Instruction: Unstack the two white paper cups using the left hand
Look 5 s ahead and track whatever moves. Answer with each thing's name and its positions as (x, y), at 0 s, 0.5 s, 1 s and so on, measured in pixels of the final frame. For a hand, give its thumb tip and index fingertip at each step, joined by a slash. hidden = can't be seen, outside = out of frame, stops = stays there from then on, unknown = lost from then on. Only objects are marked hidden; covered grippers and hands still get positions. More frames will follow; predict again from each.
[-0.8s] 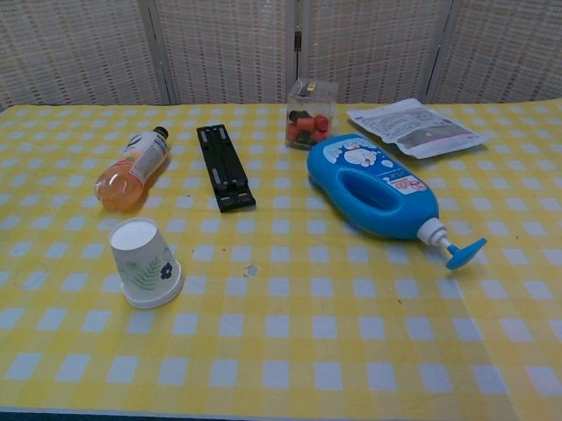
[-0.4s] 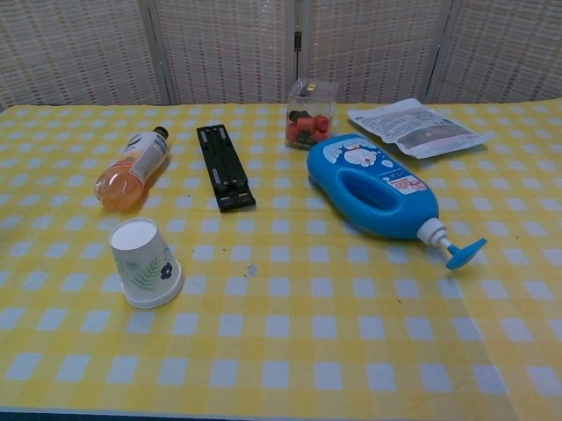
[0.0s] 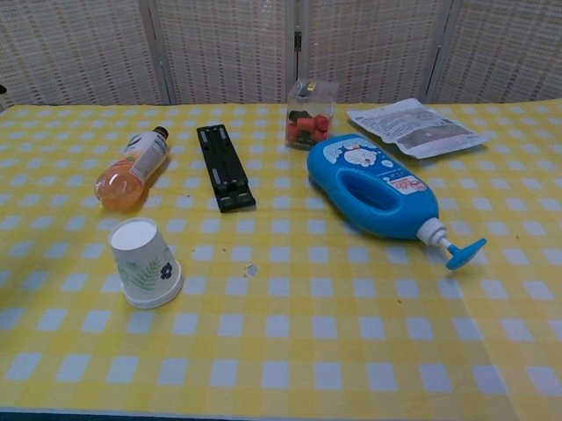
white paper cup with green fern print: (145, 261) (145, 261) (145, 261) (145, 261) (145, 261) (145, 261) (146, 261) (147, 257) (135, 232) (97, 183) (70, 209)
silver and black robot hand: outside outside (97, 251)/(169, 200) (107, 253)/(173, 211) (112, 254)/(171, 218) (114, 254)/(166, 222) (116, 252)/(165, 222) (117, 247)/(163, 219) (103, 221)/(148, 193) (60, 172)/(107, 141) (35, 200)/(83, 169)

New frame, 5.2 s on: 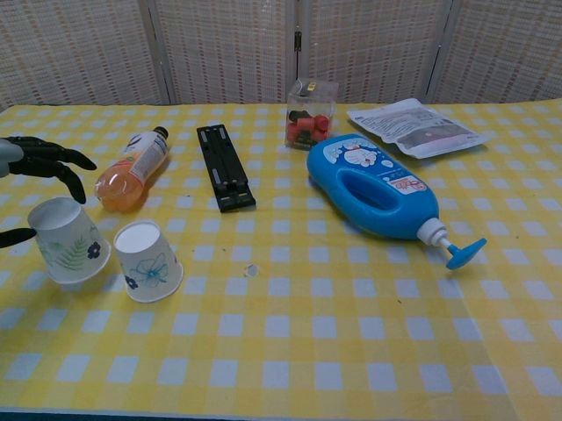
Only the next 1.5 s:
white paper cup with green fern print: (69, 240) (85, 259) (88, 258) (90, 262)
silver and black robot hand: (36, 232)/(83, 203) (55, 251)/(98, 222) (60, 250)/(107, 215) (62, 253)/(115, 210)

